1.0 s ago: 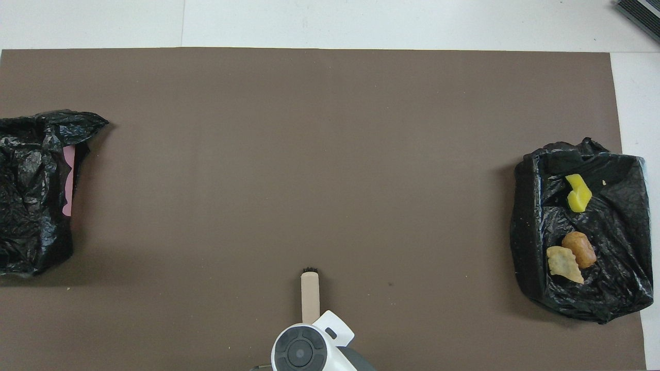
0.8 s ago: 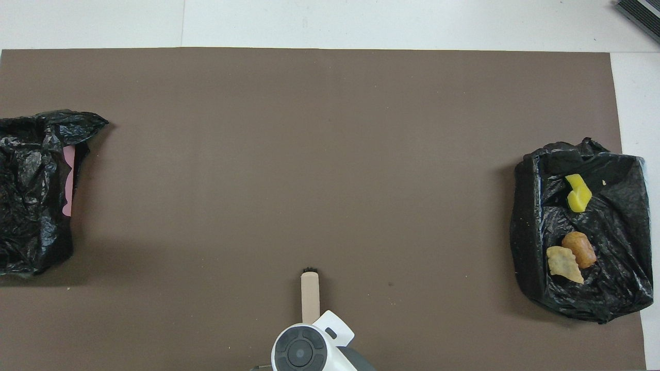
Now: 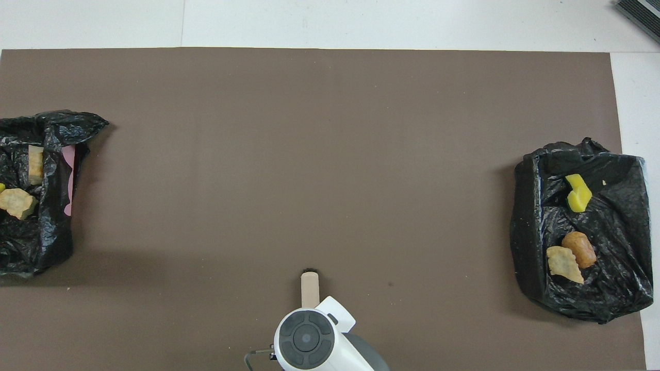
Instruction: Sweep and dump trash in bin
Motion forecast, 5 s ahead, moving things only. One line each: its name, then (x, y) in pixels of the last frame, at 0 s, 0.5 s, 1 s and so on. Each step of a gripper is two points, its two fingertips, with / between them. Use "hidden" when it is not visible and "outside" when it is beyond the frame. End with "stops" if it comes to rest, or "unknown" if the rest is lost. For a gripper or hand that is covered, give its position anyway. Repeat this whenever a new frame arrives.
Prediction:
pale pink dustpan: hidden hidden (88, 192) (188, 190) (263, 183) (313, 182) (309, 189) stops
robot's left gripper: outside outside (22, 214)/(16, 199) (147, 223)/(136, 212) (230, 225)/(216, 219) (307, 220)/(294, 218) (312, 221)/(299, 221) (311, 209)/(274, 211) (239, 161)/(199, 173) (157, 146)/(114, 149) (73, 160)/(21, 158)
robot's right gripper: (320, 352)/(299, 353) (362, 269)/(328, 260) (471, 196)/(427, 183) (568, 188)/(510, 177) (593, 188)/(531, 177) (599, 187)/(538, 175) stops

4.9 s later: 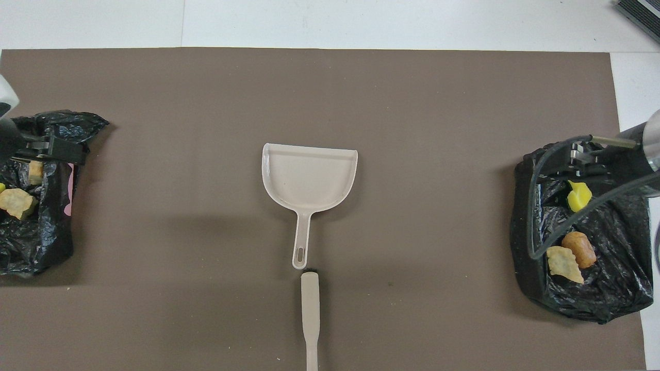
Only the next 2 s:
robot's left gripper: (81, 157)/(29, 155) (46, 183)/outside (54, 188)/outside (49, 194)/outside (50, 194)/outside

